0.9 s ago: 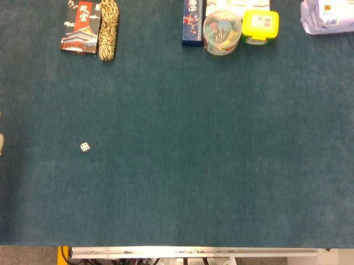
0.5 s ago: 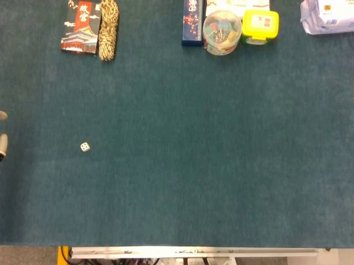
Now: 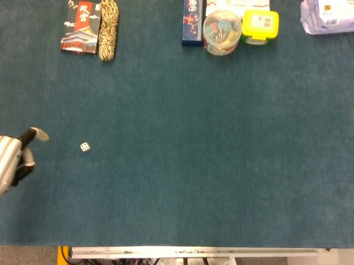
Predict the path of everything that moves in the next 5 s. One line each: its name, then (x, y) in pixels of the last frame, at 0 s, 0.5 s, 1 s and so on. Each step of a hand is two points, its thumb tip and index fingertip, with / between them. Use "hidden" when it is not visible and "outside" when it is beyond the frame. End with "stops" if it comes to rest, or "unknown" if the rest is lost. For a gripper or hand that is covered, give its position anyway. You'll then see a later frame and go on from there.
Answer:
white robot hand: (25, 149)/(48, 139) (58, 163)/(78, 161) (72, 163)/(91, 159) (78, 164)/(96, 160) (83, 162)/(99, 160) (83, 159)/(99, 156) (79, 157)/(95, 155) (76, 157)/(91, 154) (73, 156)/(88, 153) (71, 154)/(85, 150) (68, 151)/(82, 147)

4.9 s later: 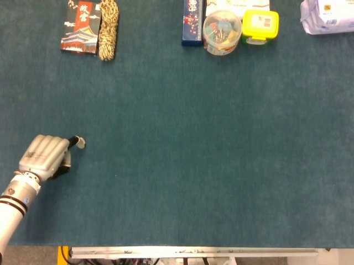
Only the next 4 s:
small white die: (80, 142) (80, 140) (80, 140) (80, 139) (79, 138) (77, 135) (76, 131) stops
white robot hand: (68, 151)/(82, 147) (69, 150)/(84, 147) (70, 150)/(84, 148) (70, 149)/(84, 147) (68, 148)/(81, 145) (65, 145)/(77, 142) (62, 140)/(74, 135) (60, 137)/(72, 130) (22, 122)/(37, 100)

